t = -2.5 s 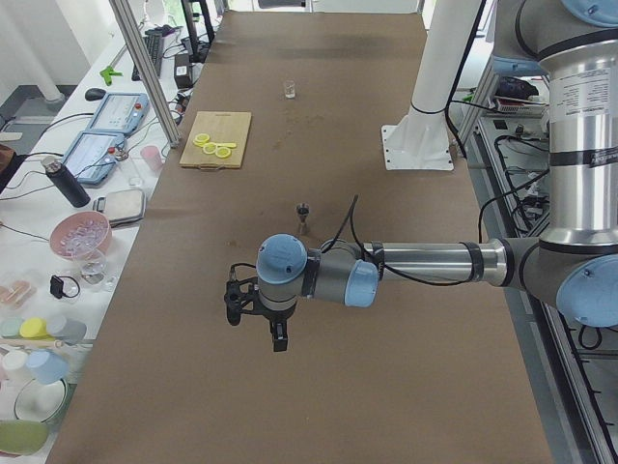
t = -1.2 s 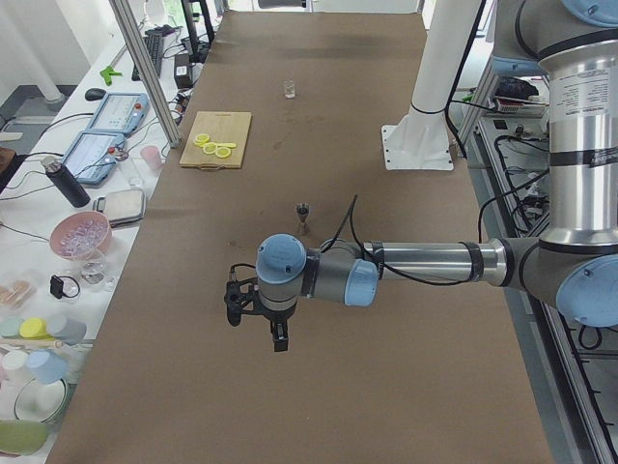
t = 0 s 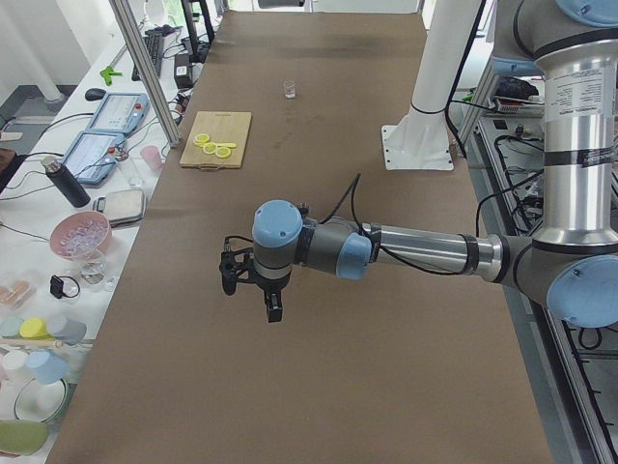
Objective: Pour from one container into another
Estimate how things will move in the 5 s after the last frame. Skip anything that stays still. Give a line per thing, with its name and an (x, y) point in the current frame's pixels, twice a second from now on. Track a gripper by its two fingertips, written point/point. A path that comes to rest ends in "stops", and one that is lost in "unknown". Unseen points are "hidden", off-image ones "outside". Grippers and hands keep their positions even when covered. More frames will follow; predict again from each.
robot's left gripper: (273, 318)/(269, 283) (277, 276)/(271, 246) (291, 245)/(283, 218) (304, 221)/(294, 197) (316, 201)/(307, 179) (323, 200)/(315, 179) (331, 206)/(323, 184) (330, 221)/(322, 199) (321, 224)/(315, 202) (317, 228)/(312, 207) (313, 230)/(309, 211)
robot's right gripper: (303, 11)/(304, 4) (298, 9)/(297, 3) (286, 10)/(283, 4) (283, 21)/(276, 14) (286, 37)/(274, 32) (288, 52)/(273, 47) (293, 63)/(277, 60) (296, 70)/(280, 68) (297, 74)/(281, 72) (299, 83)/(283, 80) (299, 88)/(283, 85)

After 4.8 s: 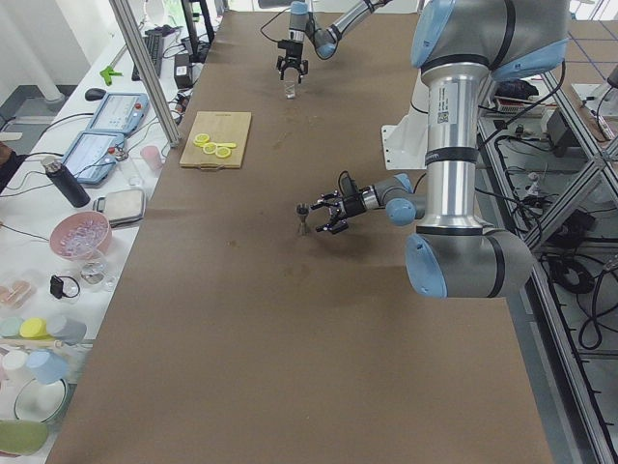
steel jigger: (303, 218) (303, 218) (303, 218) (303, 219) (303, 219) (299, 211) (289, 185) (279, 160) (273, 140) (275, 131) (281, 123)
robot's left gripper: (315, 230)/(311, 209) (310, 229)/(307, 209) (303, 230)/(299, 212) (301, 232)/(297, 216) (299, 228)/(296, 216) (295, 225)/(294, 221) (281, 207)/(281, 203) (272, 179)/(273, 175) (266, 144)/(268, 141) (268, 133)/(271, 131) (274, 127)/(278, 125)
robot's right gripper: (300, 87)/(284, 84) (298, 90)/(282, 86) (300, 89)/(283, 85) (302, 89)/(286, 85) (301, 90)/(285, 87) (299, 92)/(283, 89) (298, 94)/(282, 91) (297, 96)/(282, 92) (297, 97)/(282, 93) stops

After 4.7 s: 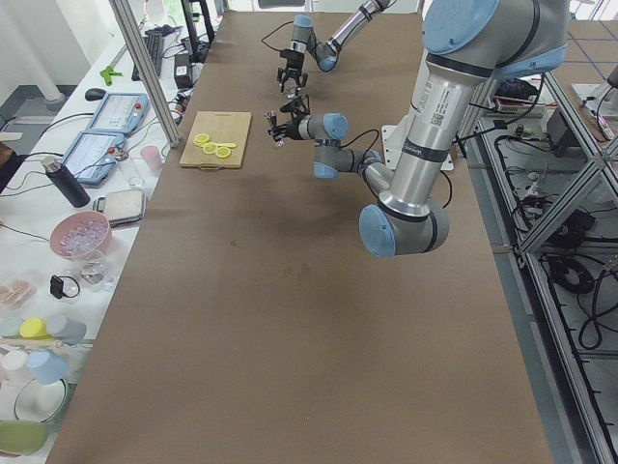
steel jigger: (275, 129) (284, 120) (292, 111) (298, 107) (301, 107) (304, 107) (305, 108) (305, 108) (304, 109) (300, 110) (297, 111)
small clear glass cup: (290, 90) (290, 89) (290, 88) (287, 83) (283, 74) (279, 65) (280, 63) (281, 61) stops
robot's left gripper: (270, 133)/(273, 130) (276, 124)/(280, 123) (288, 110)/(292, 109) (297, 105)/(301, 104) (300, 109)/(305, 107) (301, 110)/(305, 109) (302, 110)/(306, 108) (302, 110)/(306, 109) (302, 111)/(306, 109) (297, 113)/(301, 111) (293, 114)/(297, 113)
robot's right gripper: (297, 98)/(284, 95) (295, 99)/(286, 97) (294, 98)/(286, 96) (288, 88)/(279, 86) (284, 79)/(275, 76) (284, 75)/(275, 72) (284, 75)/(275, 72) (288, 73)/(278, 71) (286, 70)/(276, 68) (282, 67)/(272, 65) (287, 68)/(277, 66)

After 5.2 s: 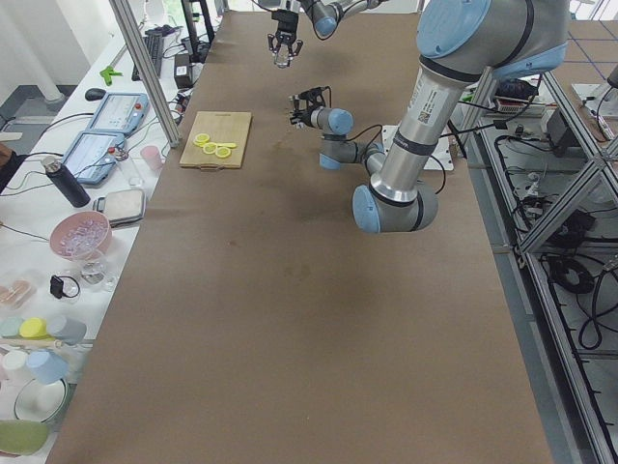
small clear glass cup: (283, 58) (284, 64) (284, 71) (285, 76) (286, 77) (288, 78) (289, 79) (289, 78) (289, 78) (286, 79) (283, 80)
robot's right gripper: (289, 71)/(278, 69) (289, 78)/(278, 76) (291, 85)/(279, 83) (291, 88)/(280, 86) (292, 90)/(281, 88) (294, 90)/(283, 88) (296, 89)/(284, 87) (296, 87)/(285, 87) (296, 86)/(285, 86) (293, 88)/(281, 89) (291, 89)/(280, 89)

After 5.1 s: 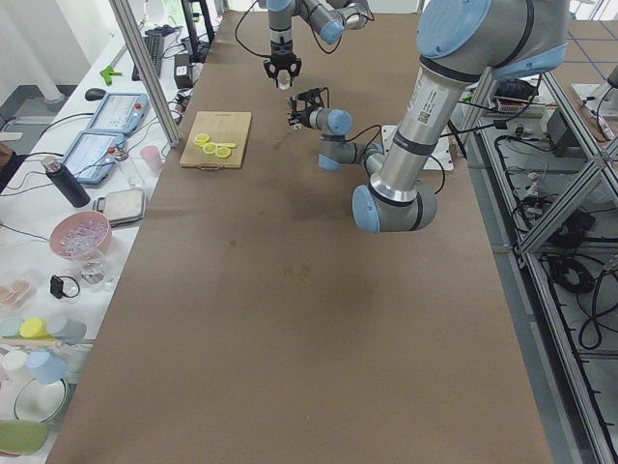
small clear glass cup: (283, 80) (284, 79) (288, 80) (290, 81) (290, 82) (291, 83) (291, 84) (292, 85) (292, 87) (290, 89) (289, 92)

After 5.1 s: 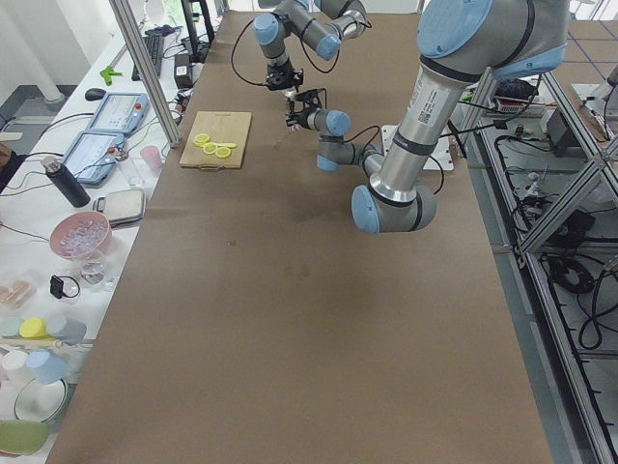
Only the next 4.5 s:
small clear glass cup: (289, 92) (289, 92) (288, 91) (288, 91) (285, 85) (282, 74) (280, 63) (276, 51) (271, 40) (267, 32)
robot's right gripper: (299, 93)/(287, 95) (298, 93)/(287, 95) (298, 92)/(287, 94) (297, 91)/(286, 93) (295, 88)/(284, 90) (291, 80)/(279, 82) (288, 69)/(276, 70) (285, 56)/(273, 57) (277, 48)/(266, 48) (275, 44)/(264, 45)

